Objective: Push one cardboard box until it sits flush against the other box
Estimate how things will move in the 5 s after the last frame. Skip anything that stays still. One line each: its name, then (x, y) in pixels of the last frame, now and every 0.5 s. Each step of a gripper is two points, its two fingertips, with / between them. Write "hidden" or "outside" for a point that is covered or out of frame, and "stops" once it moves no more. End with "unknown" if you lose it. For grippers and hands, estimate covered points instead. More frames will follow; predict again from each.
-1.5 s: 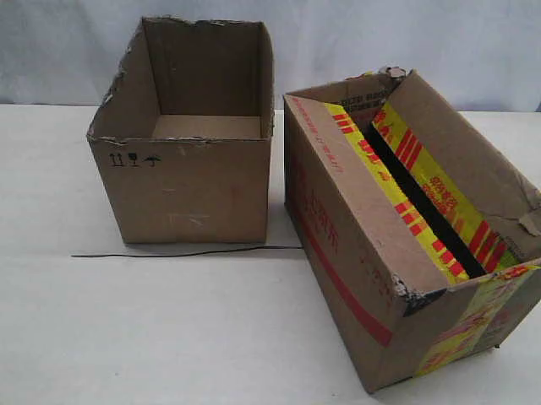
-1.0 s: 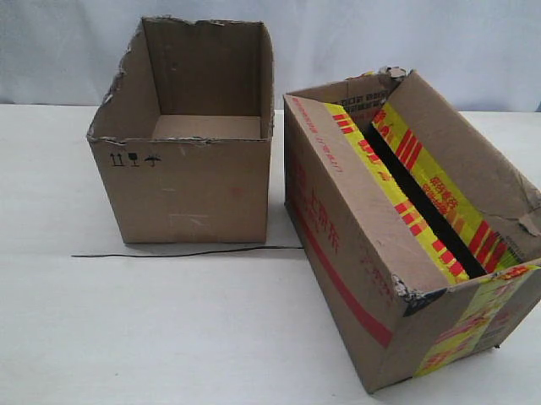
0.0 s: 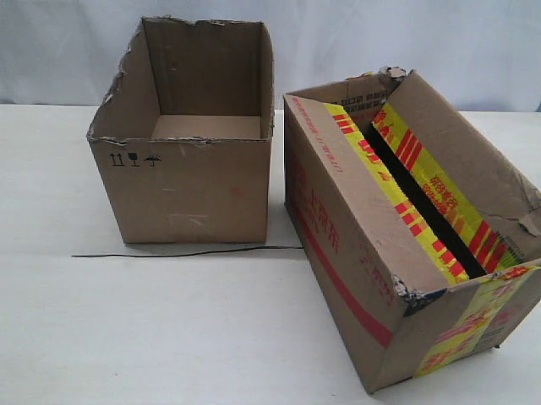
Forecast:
cardboard box with yellow tape: (404, 226) (398, 219) (391, 212) (379, 192) (363, 164) (353, 145) (349, 134) (350, 133) (351, 132) (351, 132) (346, 132)
robot's right gripper: outside outside (488, 335)/(488, 335) (432, 259)/(432, 259) (397, 228)/(397, 228) (370, 206)/(370, 206) (348, 197)/(348, 197) (322, 189)/(322, 189) (478, 73)/(478, 73) (433, 129)/(433, 129) (388, 132)/(388, 132)

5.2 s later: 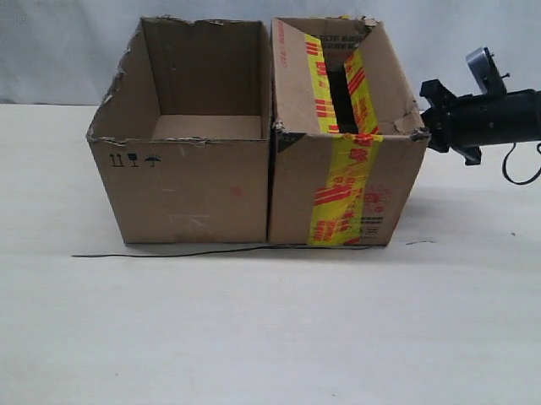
robot's right gripper: (390, 133)/(390, 133) (465, 89)/(465, 89) outside outside outside outside outside outside outside outside outside

